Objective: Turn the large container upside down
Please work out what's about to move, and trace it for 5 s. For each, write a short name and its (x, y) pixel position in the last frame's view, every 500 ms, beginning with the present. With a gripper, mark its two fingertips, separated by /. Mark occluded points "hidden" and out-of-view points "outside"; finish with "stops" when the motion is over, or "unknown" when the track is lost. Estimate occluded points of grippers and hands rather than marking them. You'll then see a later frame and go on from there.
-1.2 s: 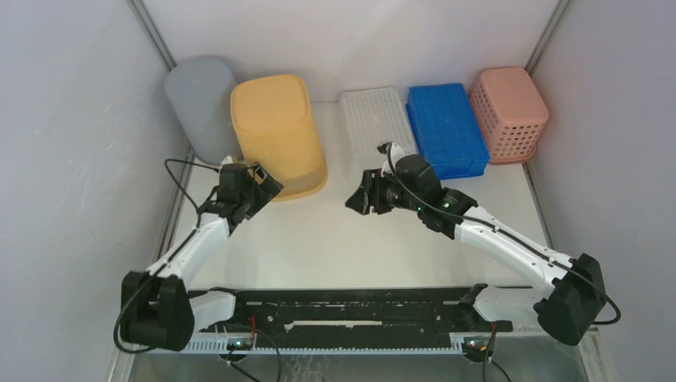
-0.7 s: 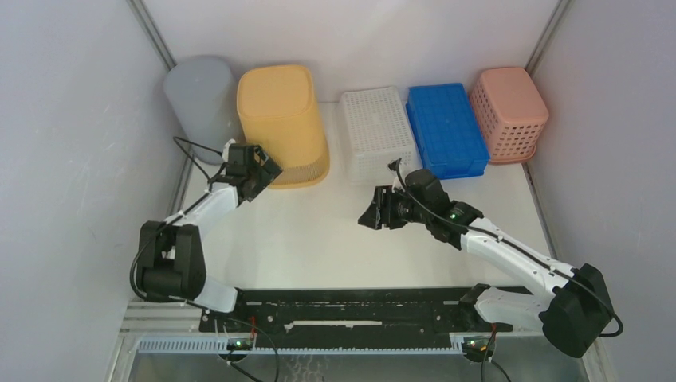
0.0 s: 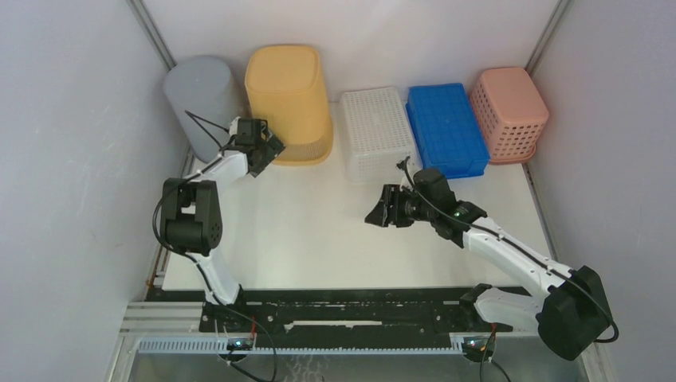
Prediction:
robot's left gripper: (264, 166)/(281, 149) (264, 168)/(281, 150) (271, 179)/(289, 162) (270, 179)/(288, 162) (269, 178)/(287, 162) (263, 176)/(282, 158) (234, 183)/(258, 165) (219, 195)/(247, 185) (211, 195)/(239, 185) stops
robot's right gripper: (367, 218)/(380, 218) (385, 186)/(398, 190) (392, 158)/(406, 162) (390, 151)/(404, 154) (371, 156)/(385, 159) (354, 159)/(375, 161) (416, 164)/(442, 166) (451, 190)/(478, 198) (457, 188)/(483, 198) (455, 191)/(481, 199) (446, 179)/(473, 184)

